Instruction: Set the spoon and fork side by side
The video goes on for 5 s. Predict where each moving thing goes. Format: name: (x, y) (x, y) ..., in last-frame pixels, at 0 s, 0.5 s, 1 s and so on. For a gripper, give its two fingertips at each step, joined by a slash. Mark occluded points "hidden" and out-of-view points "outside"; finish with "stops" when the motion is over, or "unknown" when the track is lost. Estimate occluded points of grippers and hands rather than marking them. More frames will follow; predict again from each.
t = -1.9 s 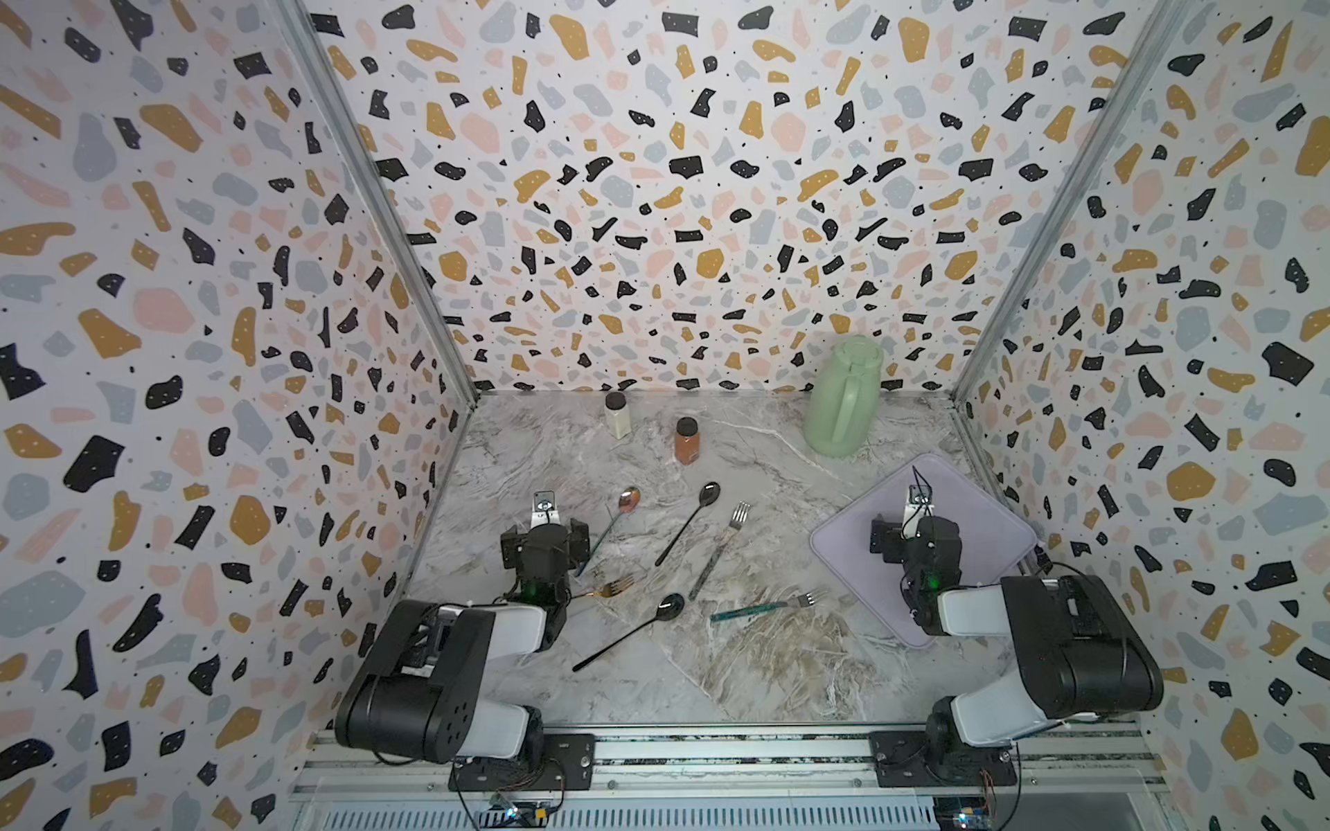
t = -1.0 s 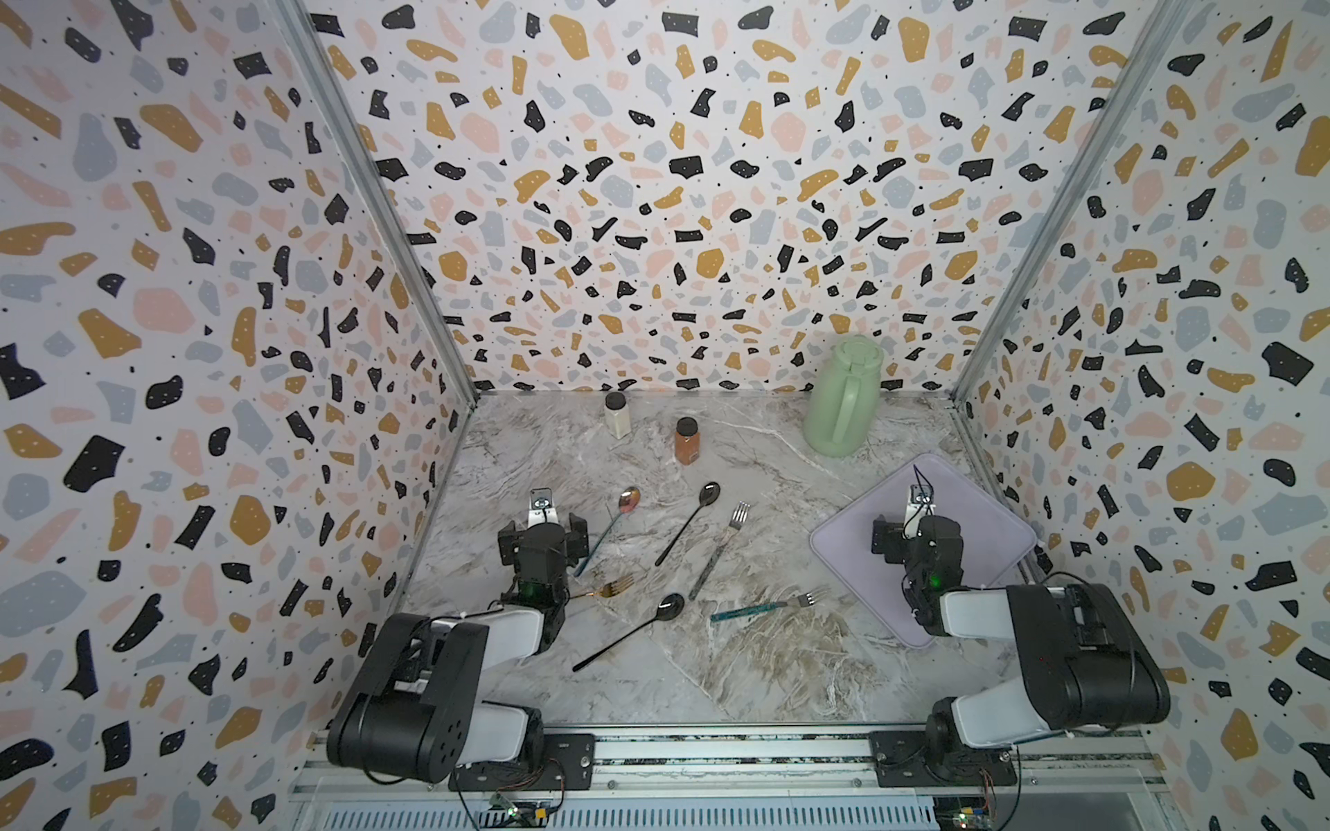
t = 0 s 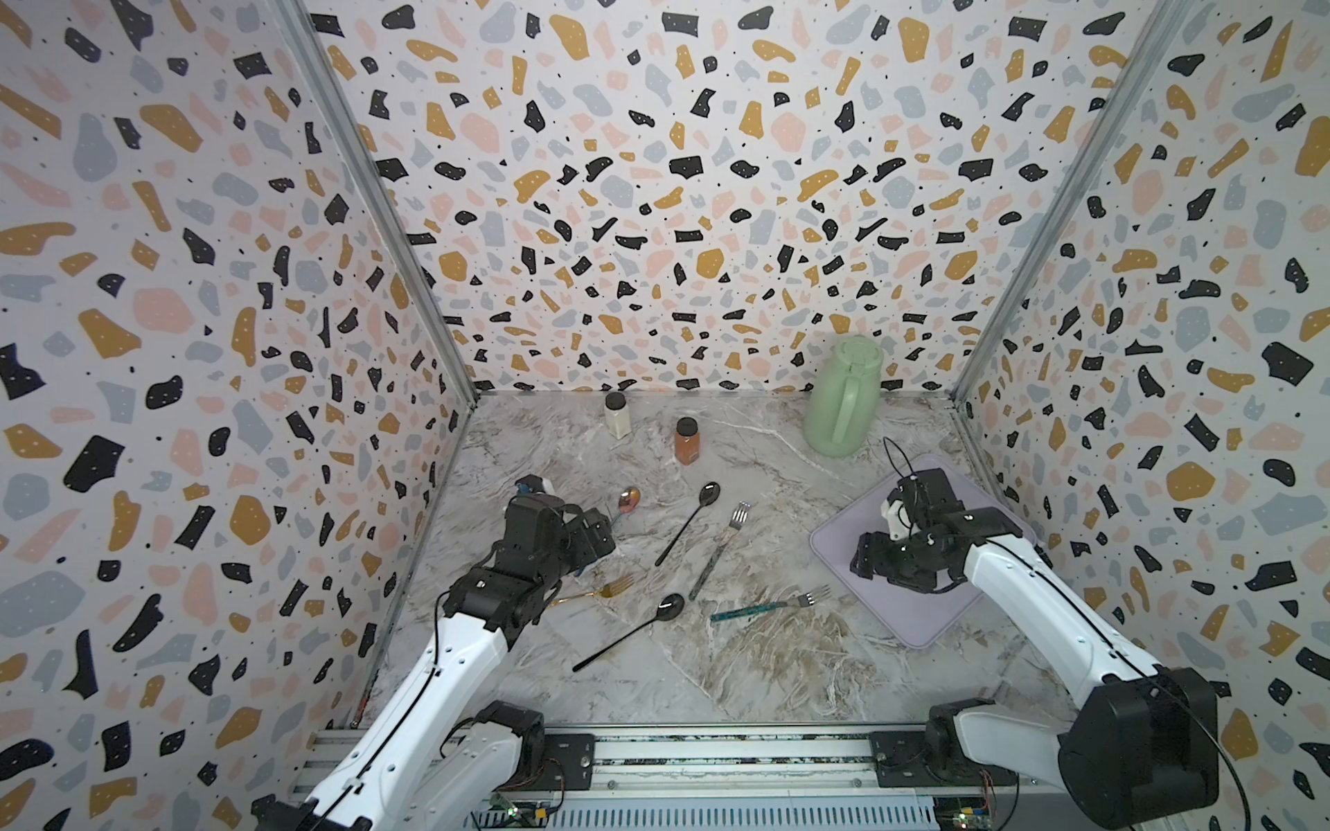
lavender tray: (923, 548) (923, 548) (923, 548) (923, 548) (922, 550) (912, 546) (883, 541) (842, 538) (804, 537) (776, 535) (746, 534)
teal-handled fork: (767, 605) (767, 605) (767, 605) (767, 605) (767, 605) (767, 605) (739, 605) (702, 610) (675, 622) (664, 633) (663, 640)
small dark spoon: (688, 524) (688, 524) (688, 524) (688, 524) (688, 524) (688, 524) (688, 524) (688, 524) (681, 525) (668, 523) (639, 520)
silver fork: (719, 551) (719, 551) (719, 551) (719, 551) (719, 551) (719, 551) (719, 551) (714, 552) (699, 554) (678, 556) (647, 560)
left gripper: (565, 565)/(603, 544) (587, 575)/(623, 558) (600, 580)/(636, 565) (604, 580)/(639, 567) (605, 581)/(640, 568) (605, 583)/(640, 571) (603, 587)/(638, 575) (599, 591)/(635, 579) (594, 593)/(630, 581) (588, 597)/(623, 584) (577, 602)/(614, 590)
right gripper: (869, 563)/(906, 575) (869, 593)/(902, 602) (869, 606)/(897, 613) (868, 602)/(886, 605) (854, 586)/(867, 586) (827, 560)/(840, 560) (791, 540)/(803, 540) (749, 534)/(761, 534) (712, 533)/(725, 533) (682, 535)/(694, 535) (649, 542)/(661, 542)

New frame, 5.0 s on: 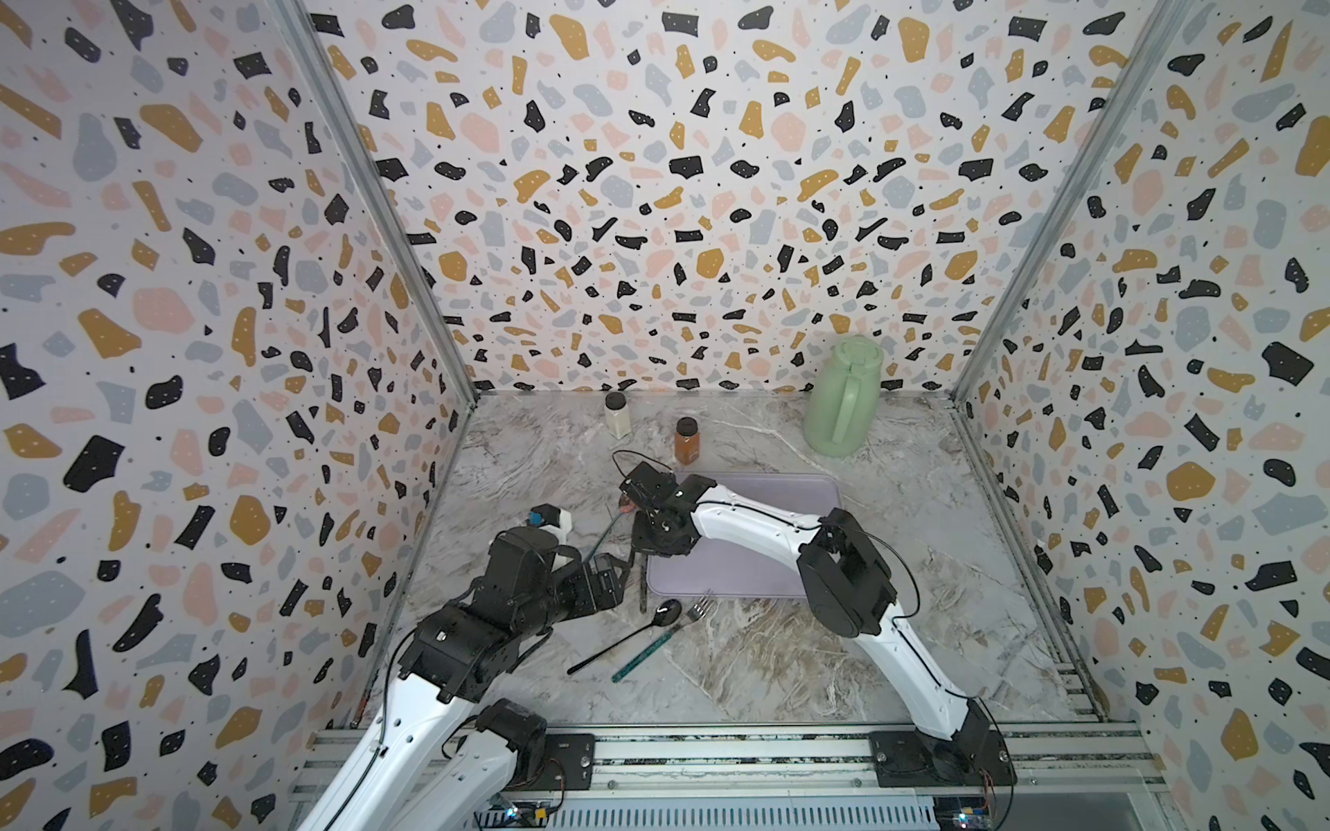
left gripper: (576, 602)/(613, 590) (567, 607)/(605, 596) (565, 609)/(603, 598) (562, 609)/(600, 598) (586, 616)/(620, 613) (635, 634)/(655, 658) (630, 648)/(649, 672) (641, 648)/(658, 669) (660, 663)/(671, 671) (666, 668)/(676, 673) (669, 671)/(679, 675)
right gripper: (646, 542)/(659, 542) (636, 544)/(648, 544) (630, 546)/(642, 546) (633, 534)/(656, 537) (680, 522)/(709, 525) (754, 551)/(785, 547) (770, 564)/(801, 555) (775, 567)/(806, 557) (782, 564)/(814, 555) stops

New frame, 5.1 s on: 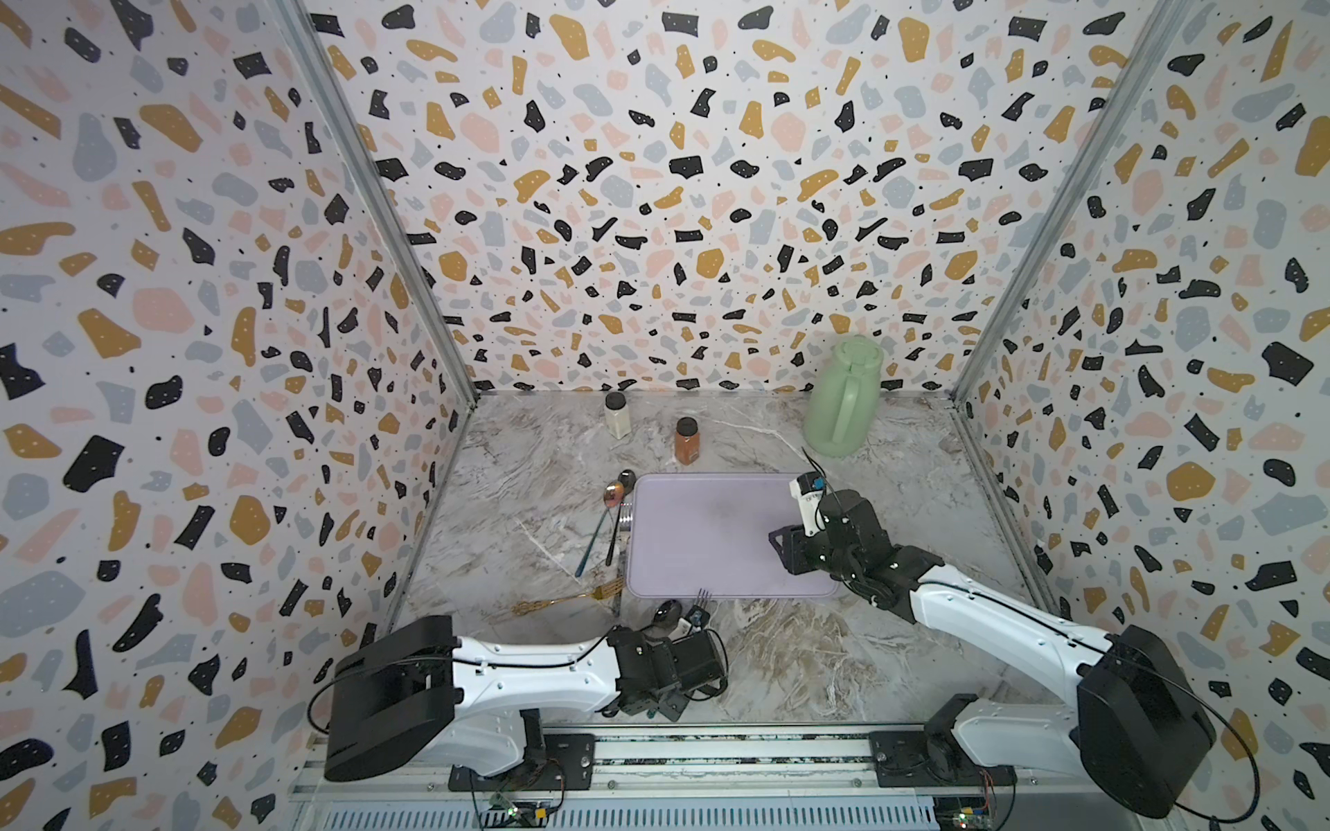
teal-handled fork: (682, 652) (684, 659) (684, 654) (680, 581) (670, 532) (655, 526) stops
left gripper: (669, 671)/(679, 675) (673, 673)/(684, 677) (673, 669)/(684, 673) (670, 600)/(680, 604) (663, 547)/(673, 550) (648, 540)/(659, 540) (645, 545)/(655, 545) (639, 546)/(659, 548) (621, 560)/(647, 564) (603, 618)/(626, 632) (614, 634)/(630, 649)

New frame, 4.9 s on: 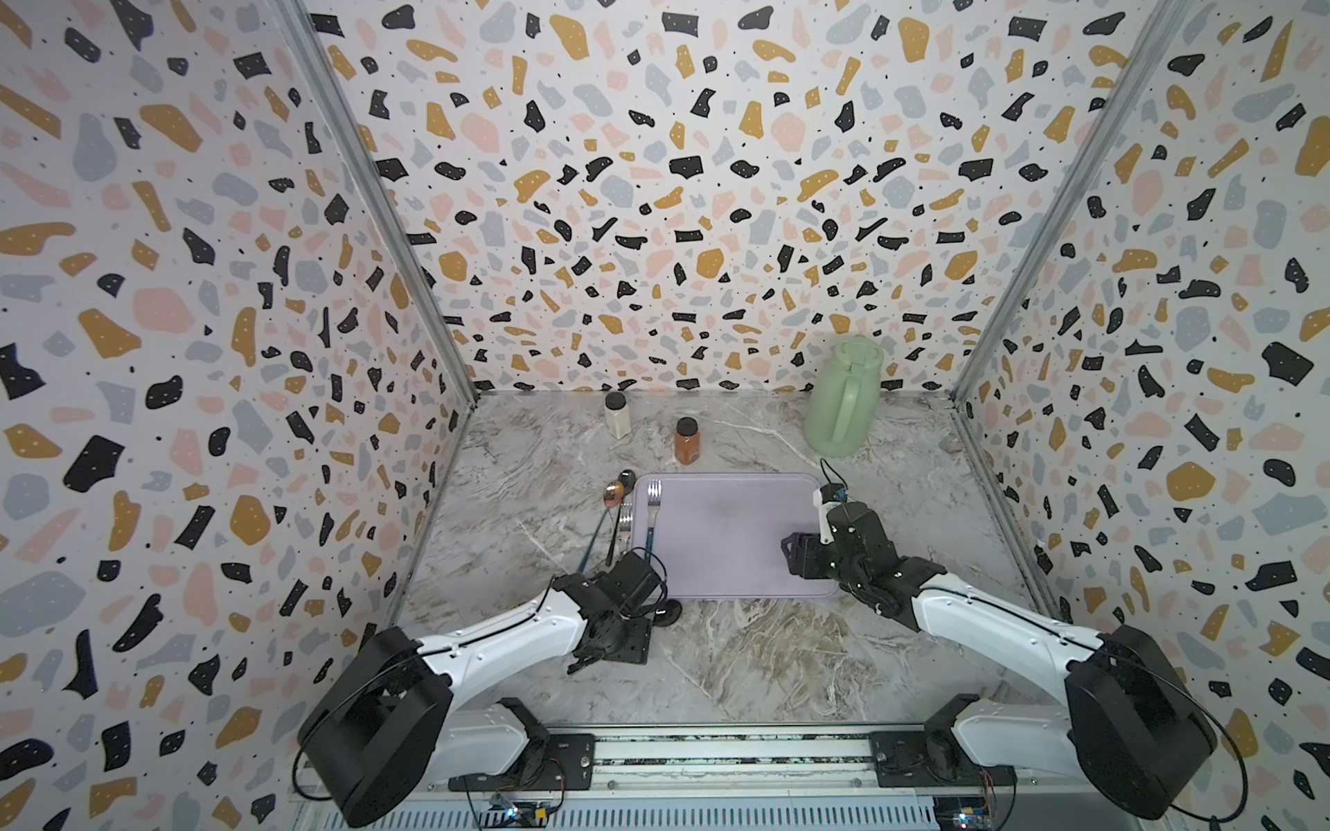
long black spoon: (625, 636) (632, 644) (675, 662) (689, 659) (690, 659) (690, 659) (694, 652) (682, 580) (682, 542) (675, 535) (668, 540)
left gripper: (611, 632)/(630, 648) (624, 644)/(632, 652) (670, 664)/(682, 662) (629, 643)/(651, 655) (580, 634)/(605, 641) (567, 633)/(592, 639) (569, 635)/(594, 641) (563, 636)/(588, 640) stops
right gripper: (796, 565)/(827, 565) (796, 565)/(827, 567) (802, 569)/(833, 575) (761, 606)/(793, 605) (700, 646)/(730, 637) (682, 660)/(707, 651) (689, 656)/(703, 651) (678, 582)/(688, 578) (678, 541)/(688, 540) (671, 531)/(681, 531) (664, 535)/(676, 535)

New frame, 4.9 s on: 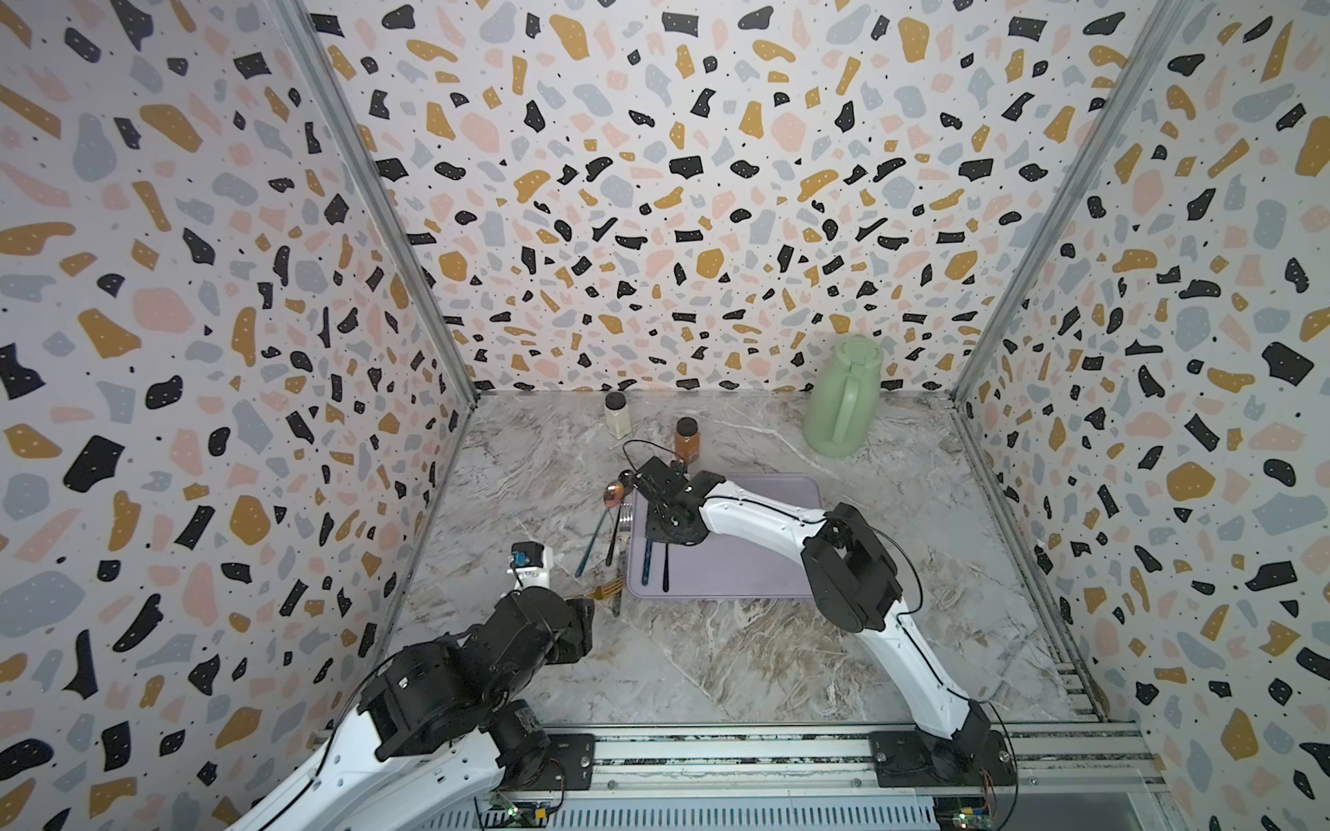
gold fork: (572, 598) (572, 598) (572, 598) (572, 598) (572, 598) (572, 598) (573, 603) (572, 604) (572, 598) (572, 600) (580, 632)
left gripper: (555, 636)/(580, 640) (558, 634)/(583, 638) (580, 605)/(605, 610) (586, 568)/(611, 573) (577, 567)/(602, 570) (566, 597)/(591, 589) (565, 622)/(591, 610) (560, 614)/(587, 600) (543, 597)/(567, 580) (546, 603)/(568, 589) (572, 636)/(582, 640)
right gripper: (663, 536)/(673, 536) (670, 529)/(693, 530) (703, 527)/(731, 529) (738, 534)/(767, 532) (754, 538)/(784, 534) stops

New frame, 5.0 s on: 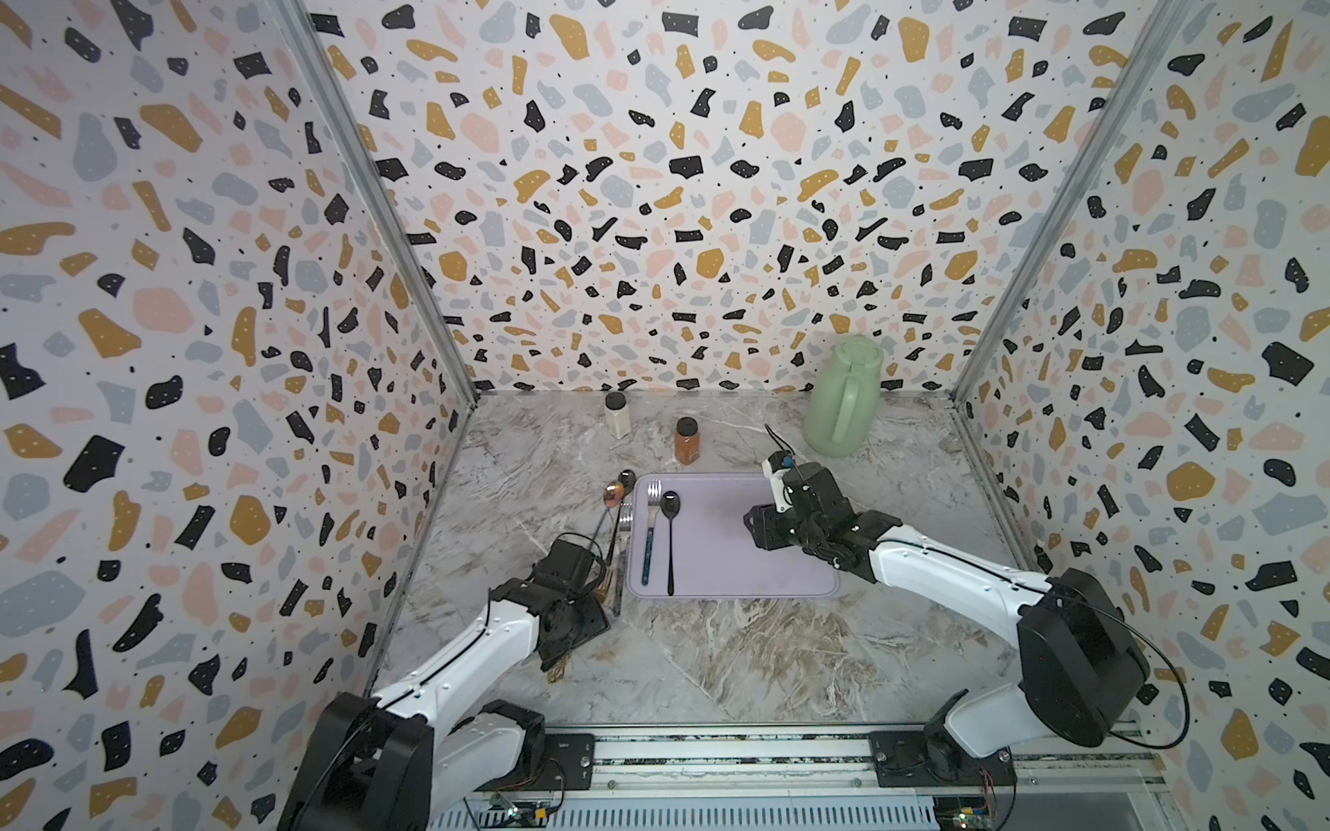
gold fork: (580, 632) (584, 635) (586, 634) (591, 632) (610, 594) (664, 546) (704, 537) (721, 542) stops
left gripper: (572, 636)/(582, 640) (577, 637)/(588, 641) (582, 630)/(593, 633) (587, 624)/(597, 625) (603, 586)/(614, 585) (658, 538)/(668, 537) (699, 530)/(710, 530) (713, 535)/(726, 535) (680, 523)/(704, 522) (596, 550)/(623, 542) (534, 569)/(561, 559)
right gripper: (758, 538)/(788, 532) (758, 538)/(788, 532) (758, 538)/(788, 532) (760, 538)/(789, 532) (777, 533)/(806, 528) (801, 527)/(830, 526) (808, 524)/(838, 526) (808, 524)/(837, 526) (804, 525)/(833, 529) (740, 544)/(769, 544) (659, 582)/(688, 575)

